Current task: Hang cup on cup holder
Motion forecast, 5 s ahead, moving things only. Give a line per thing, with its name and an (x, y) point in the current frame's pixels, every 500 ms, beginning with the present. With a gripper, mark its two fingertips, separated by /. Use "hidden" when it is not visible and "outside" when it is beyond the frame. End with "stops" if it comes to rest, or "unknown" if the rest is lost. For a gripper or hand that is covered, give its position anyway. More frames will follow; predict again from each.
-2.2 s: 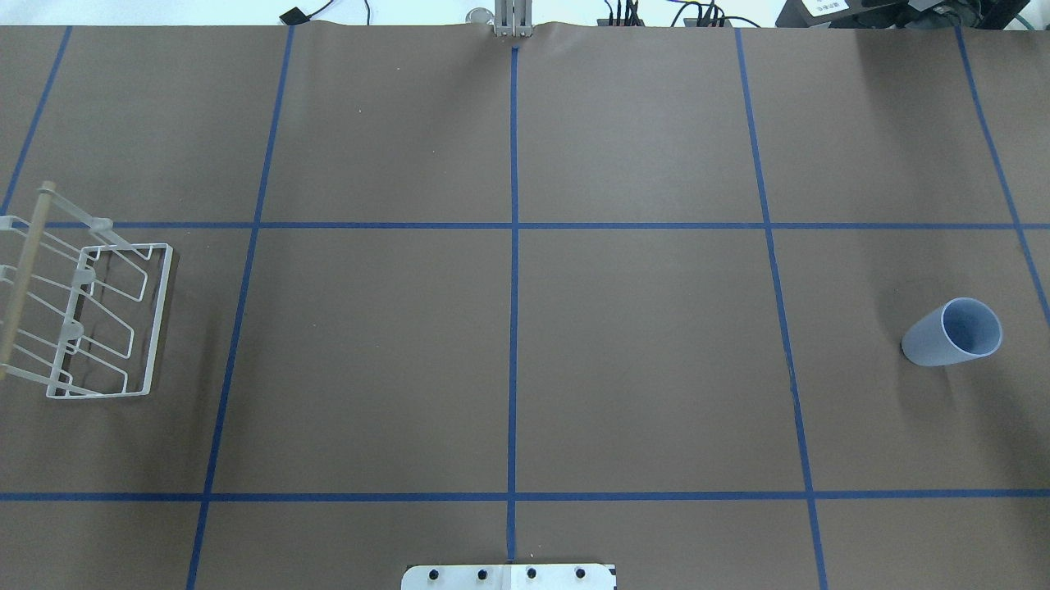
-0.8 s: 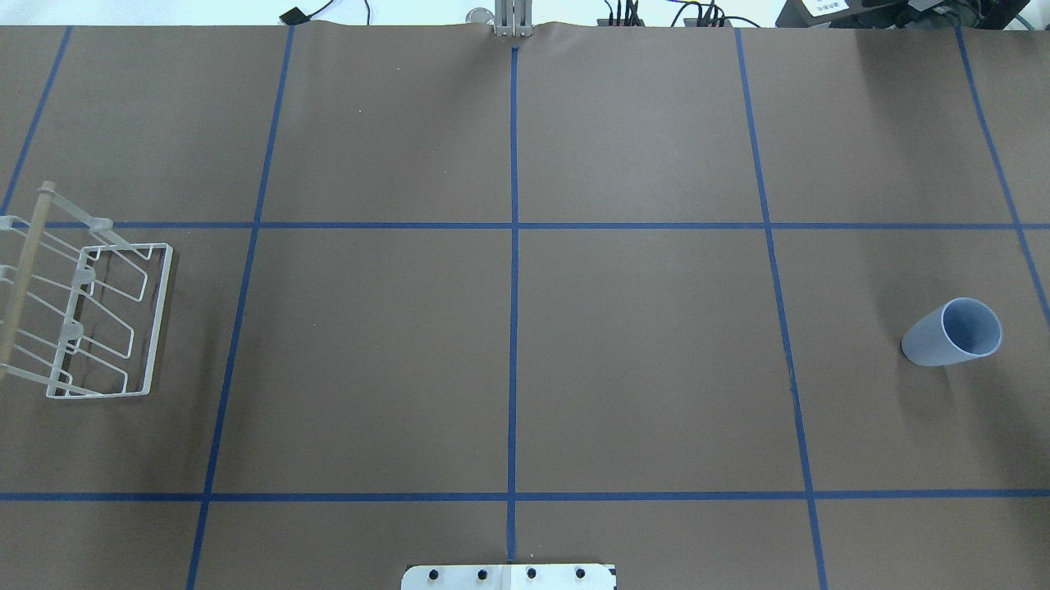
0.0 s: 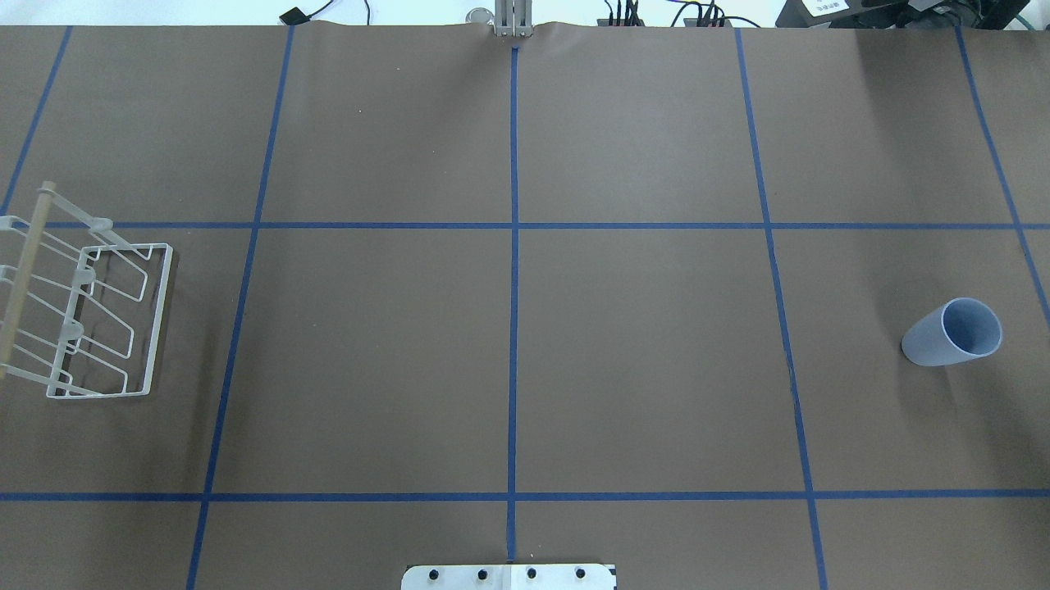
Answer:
light blue cup: (952, 333) (952, 333) (952, 333) (952, 333) (952, 333) (947, 327) (933, 311) (876, 279) (758, 227) (658, 200) (611, 194)
robot's left gripper: outside outside outside outside outside outside outside outside outside outside/(38, 162) (122, 165)/(167, 154)
robot's right gripper: outside outside (1005, 286)/outside (978, 314)/(1031, 294) (965, 322)/(1017, 303) (968, 323)/(999, 314) (969, 304)/(972, 304) (928, 269)/(931, 269) (798, 232)/(800, 233) (697, 213)/(700, 214) (650, 210)/(652, 212)

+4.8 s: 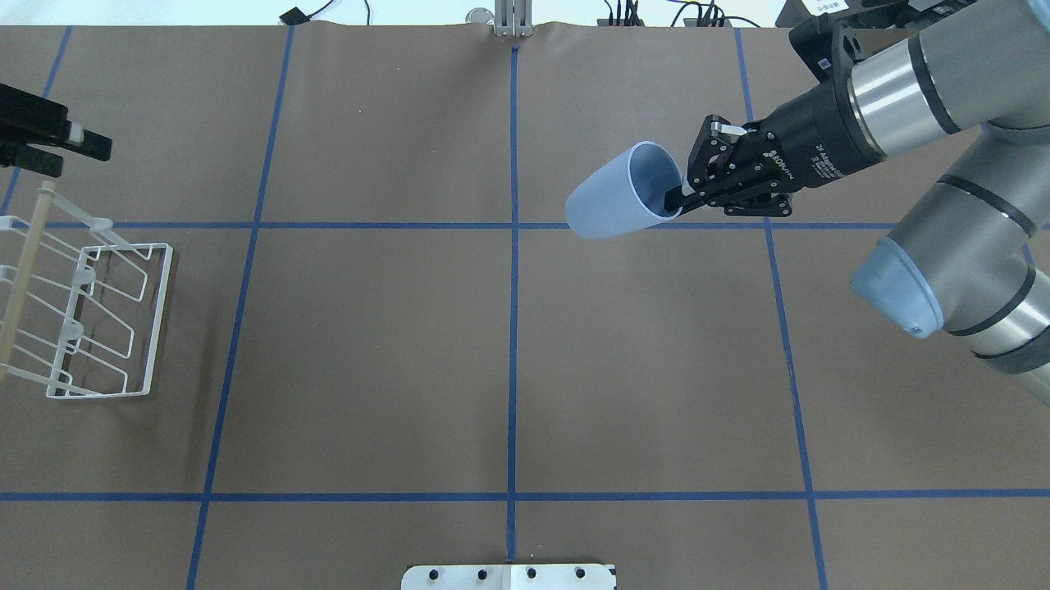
light blue cup: (625, 192) (588, 199) (546, 212) (526, 203) (513, 205) (505, 221) (496, 235) (486, 249) (477, 262) (475, 264) (466, 249)
robot's left gripper: (77, 167)/(121, 154) (180, 168)/(222, 147) (289, 215)/(324, 173) (350, 232)/(371, 179) (369, 232)/(368, 161) (404, 273)/(391, 202) (425, 293)/(401, 220) (430, 302)/(402, 228) (436, 306)/(406, 232) (444, 308)/(415, 238) (446, 304)/(424, 248)
robot's right gripper: (663, 207)/(666, 209) (633, 218)/(635, 221) (581, 241)/(583, 244) (563, 237)/(564, 241) (560, 236)/(561, 240) (558, 258)/(559, 262) (548, 276)/(549, 280) (541, 284)/(541, 289) (530, 303)/(531, 307) (526, 305)/(527, 310) (532, 289)/(535, 319)

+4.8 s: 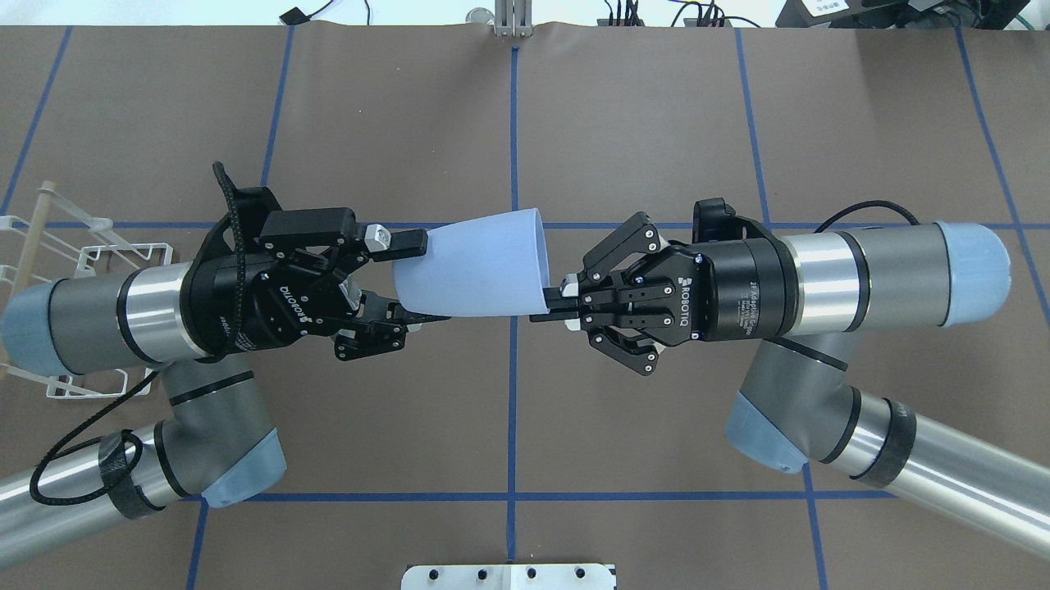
light blue cup: (474, 265) (455, 224) (435, 182) (415, 140) (323, 101) (229, 62) (149, 69) (82, 120) (44, 167) (64, 191) (76, 200)
robot's left gripper: (447, 303)/(424, 246) (442, 306)/(420, 248) (429, 276)/(404, 218) (385, 183)/(369, 128) (318, 131)/(325, 88) (214, 77)/(240, 46) (94, 54)/(134, 35) (2, 96)/(61, 96) outside/(37, 151) (12, 171)/(71, 178) (24, 175)/(82, 183)
robot's right gripper: (529, 302)/(530, 308) (551, 263)/(554, 335) (618, 228)/(611, 312) (698, 204)/(690, 253) (764, 157)/(771, 183) (828, 145)/(851, 160) (900, 152)/(943, 150) (976, 140)/(1025, 135) (1037, 160)/outside (1048, 182)/outside (1048, 186)/outside

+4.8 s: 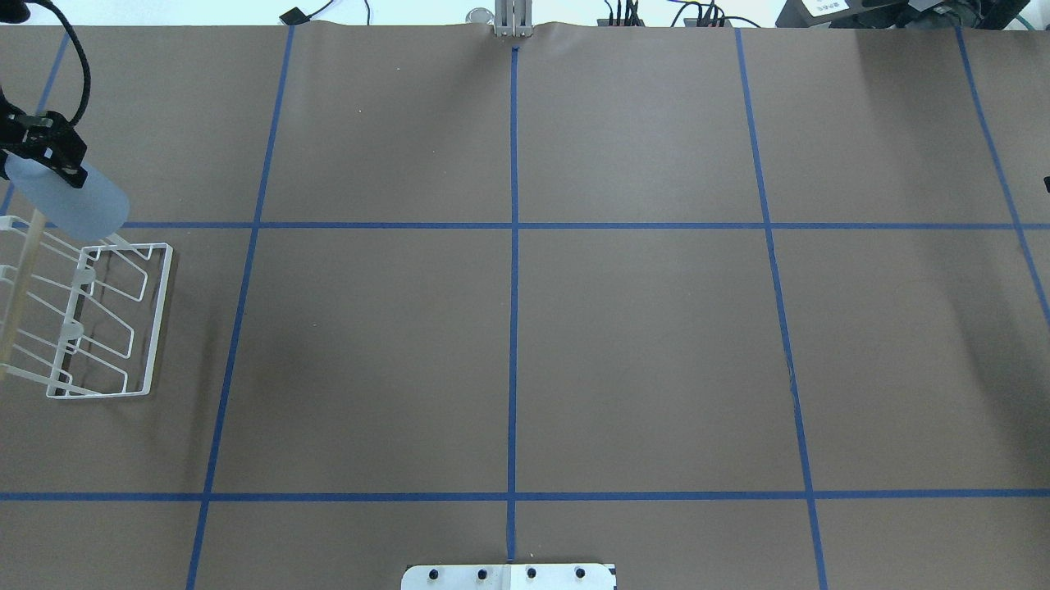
light blue cup: (72, 197) (81, 205) (89, 213) (96, 222) (107, 233) (126, 245) stops
robot's left gripper: (20, 174)/(79, 182) (31, 176)/(88, 183) (39, 186)/(95, 193) (52, 202)/(106, 209) (58, 209)/(111, 217) (55, 203)/(126, 214) (41, 175)/(115, 189) (18, 156)/(94, 171) outside/(18, 153) outside outside
robot's right gripper: (1048, 185)/outside (1048, 186)/outside (1048, 186)/outside (1048, 186)/outside (1048, 186)/outside (1047, 184)/outside (1032, 190)/outside (1029, 189)/outside outside outside outside

